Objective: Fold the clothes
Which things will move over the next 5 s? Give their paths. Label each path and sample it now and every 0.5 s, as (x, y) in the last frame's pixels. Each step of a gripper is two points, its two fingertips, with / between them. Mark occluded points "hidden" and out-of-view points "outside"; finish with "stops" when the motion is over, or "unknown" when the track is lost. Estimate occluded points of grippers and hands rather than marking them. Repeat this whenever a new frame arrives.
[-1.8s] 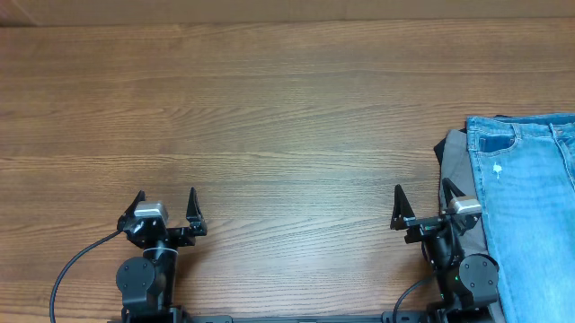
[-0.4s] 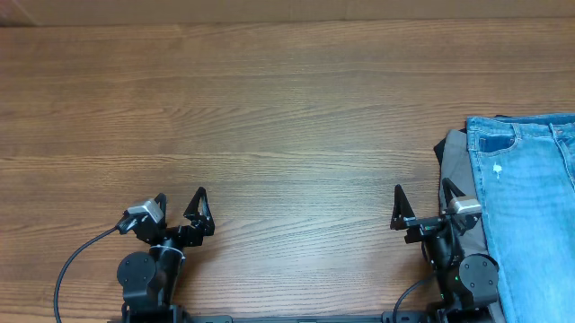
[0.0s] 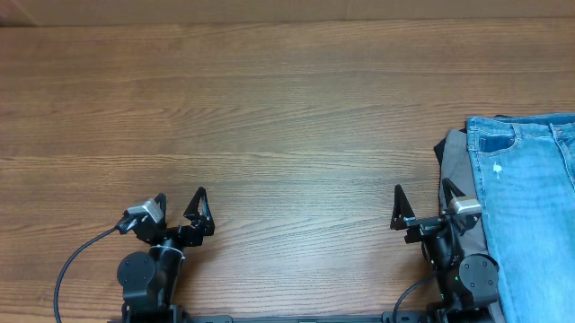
blue denim jeans: (534, 220) (534, 220) (534, 220) (534, 220) (534, 220) (534, 220) (534, 220) (535, 218) (544, 206) (557, 161) (535, 126)
robot's left gripper: (163, 195)/(199, 188) (163, 195)/(199, 188) (163, 194)/(200, 187) (145, 166)/(192, 158) (147, 139)/(194, 125) (169, 138)/(215, 132) (180, 134)/(229, 134) (180, 134)/(228, 133) (181, 135)/(229, 135) (180, 139)/(228, 138) (159, 101)/(214, 102)
robot's right gripper: (398, 187)/(443, 181) (398, 187)/(443, 181) (387, 193)/(430, 180) (394, 175)/(439, 168) (380, 127)/(426, 130) (469, 108)/(499, 132) (461, 139)/(479, 151) (478, 148)/(479, 149) (509, 118)/(509, 118) outside outside

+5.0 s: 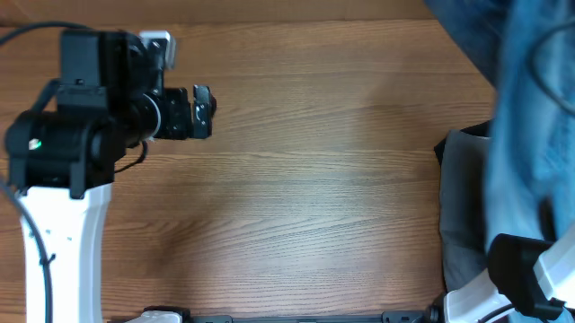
blue denim jeans: (535, 126) (441, 153) (346, 181) (346, 181) (346, 181) (346, 181) (345, 181) (319, 179) (211, 169) (198, 168) (198, 168)
robot's left gripper: (159, 101)/(214, 102) (121, 77)/(188, 78) (99, 80)/(170, 80) (138, 93)/(193, 93) (138, 123)/(175, 107) (165, 127)/(191, 112) (175, 116)/(179, 114) (136, 102)/(136, 102) (15, 90)/(15, 90) (5, 91)/(5, 91) (5, 92)/(5, 91)
robot's right gripper: outside outside outside (349, 16)/(395, 14) (383, 41)/(429, 51) (389, 54)/(431, 69) (416, 50)/(455, 69) (441, 49)/(479, 71) (426, 59)/(462, 78) (399, 122)/(430, 136) (398, 176)/(424, 189)

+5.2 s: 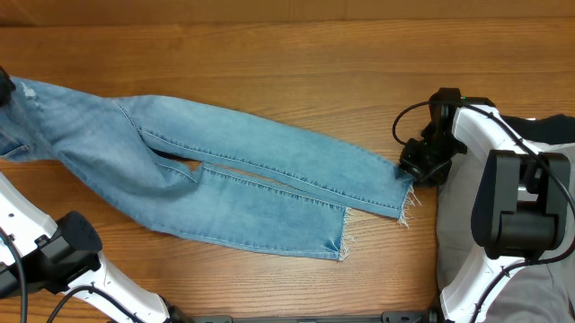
blue denim jeans: (198, 168) (193, 160) (191, 156) (192, 155) (192, 155) (192, 155) (213, 155) (257, 154) (289, 152) stops
robot's left gripper: (5, 92)/(5, 91) (5, 91)/(5, 91) (23, 83)/(26, 80) (30, 80)/(33, 78) (30, 80)/(33, 78) (30, 80)/(34, 78) (30, 80)/(34, 77) (21, 84)/(42, 72) (36, 94)/(63, 78) (92, 130)/(116, 117) (94, 189)/(114, 176)
robot's right gripper: (397, 178)/(411, 185) (417, 93)/(417, 94) (425, 73)/(450, 93) (372, 143)/(397, 156) (326, 199)/(359, 203) (329, 221)/(351, 225) (366, 219)/(366, 219) (458, 150)/(459, 150) (505, 143)/(505, 144) (451, 137)/(470, 153) (400, 140)/(421, 151)

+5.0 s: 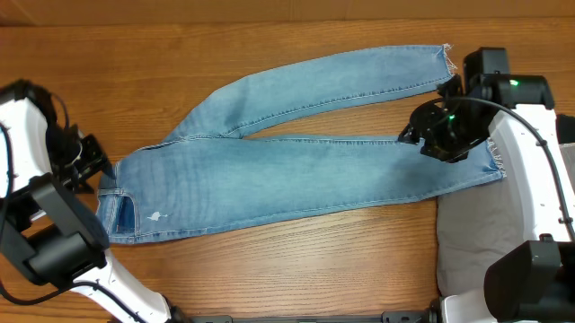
robot's left gripper: (94, 189)/(114, 176) (130, 198)/(133, 195) (126, 193)/(129, 190) (88, 245)/(105, 221) (95, 251)/(108, 225) (121, 236)/(121, 235) (120, 204)/(120, 203) (151, 220)/(152, 219) (177, 243)/(183, 234) (111, 212)/(127, 196) (91, 203)/(111, 180)
robot's right gripper: (400, 140)/(421, 151) (378, 139)/(401, 148) (376, 140)/(401, 148) (376, 140)/(401, 149) (376, 140)/(401, 149) (376, 140)/(401, 149) (375, 139)/(401, 148) (375, 137)/(401, 146) (375, 136)/(402, 145) stops

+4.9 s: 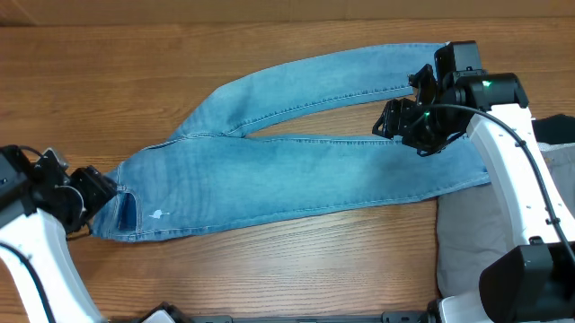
blue denim jeans: (287, 151) (287, 151) (300, 142) (260, 118) (247, 114) (247, 114) (247, 114) (263, 121) (265, 126) (265, 126) (245, 128)
robot's left gripper: (92, 204)/(112, 183) (101, 204)/(124, 176) (153, 173)/(153, 173) (115, 102)/(129, 93) (86, 146)/(114, 126) (85, 144)/(115, 123) (86, 143)/(116, 123) (86, 143)/(117, 122) (94, 152)/(123, 133) (132, 177)/(151, 166) (90, 148)/(90, 148)
robot's right gripper: (373, 133)/(401, 142) (373, 134)/(401, 144) (373, 135)/(401, 144) (372, 134)/(399, 143) (372, 133)/(402, 143) (404, 153)/(432, 173) (404, 183)/(408, 186) (489, 130)/(489, 130) (483, 112)/(507, 132) (465, 113)/(489, 131) (464, 113)/(489, 132)

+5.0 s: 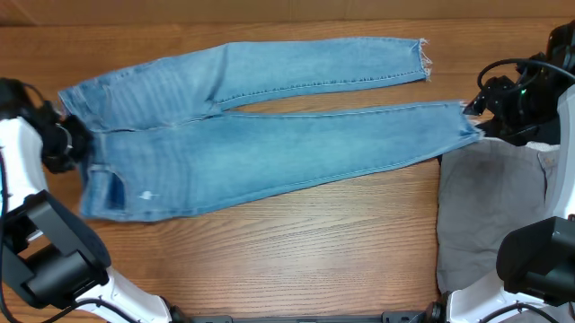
blue denim jeans: (245, 128) (240, 128) (235, 129) (221, 139) (206, 151) (208, 151) (217, 153) (222, 153) (225, 156) (233, 161) (230, 157)
robot's left gripper: (90, 148)/(90, 148) (76, 167)/(98, 147) (116, 212)/(136, 196) (87, 235)/(87, 235) (54, 227)/(55, 225) (55, 231)/(57, 225) (63, 240)/(67, 233) (71, 265)/(80, 237) (89, 257)/(89, 257) (3, 252)/(3, 252) outside
robot's right gripper: (464, 113)/(489, 132) (455, 119)/(485, 142) (427, 161)/(448, 182) (424, 163)/(445, 184) (412, 180)/(434, 202) (414, 192)/(417, 195) (445, 178)/(445, 178) (449, 172)/(450, 174) (452, 172)/(452, 172) (489, 149)/(489, 149) (489, 110)/(489, 110)

